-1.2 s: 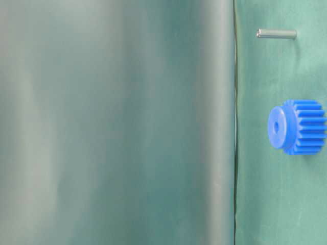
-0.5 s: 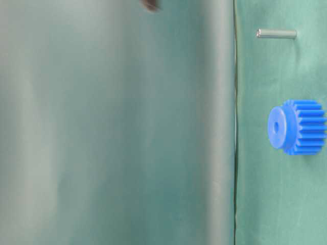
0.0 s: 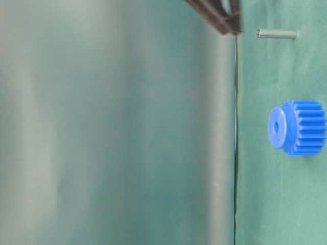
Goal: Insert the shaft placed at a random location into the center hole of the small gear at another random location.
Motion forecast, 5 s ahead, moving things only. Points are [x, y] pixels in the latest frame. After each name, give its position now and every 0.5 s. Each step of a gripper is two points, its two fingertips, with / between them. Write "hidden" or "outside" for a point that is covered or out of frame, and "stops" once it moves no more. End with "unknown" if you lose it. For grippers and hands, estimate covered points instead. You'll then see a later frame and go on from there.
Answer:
silver metal shaft: [277, 34] [277, 34] [265, 35] [253, 36] [238, 40] [237, 58] [247, 86] [257, 114] [261, 128] [269, 128] [281, 127]
black robot gripper: [237, 35]/[224, 34] [263, 42]/[250, 40] [249, 43]/[241, 42] [235, 44]/[231, 43] [219, 48]/[216, 48] [218, 67]/[216, 67] [230, 96]/[226, 96] [241, 125]/[237, 125] [245, 140]/[241, 139] [254, 139]/[250, 139] [269, 140]/[265, 139]

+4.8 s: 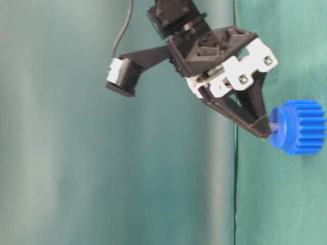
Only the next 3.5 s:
silver metal shaft: [281, 127] hidden hidden hidden [287, 128] stops
black robot gripper: [266, 138]/[262, 137] [273, 142]/[269, 141] [273, 142]/[266, 140] [239, 141]/[224, 137] [174, 117]/[168, 119] [172, 62]/[163, 65] [173, 36]/[163, 44] [173, 32]/[163, 41]

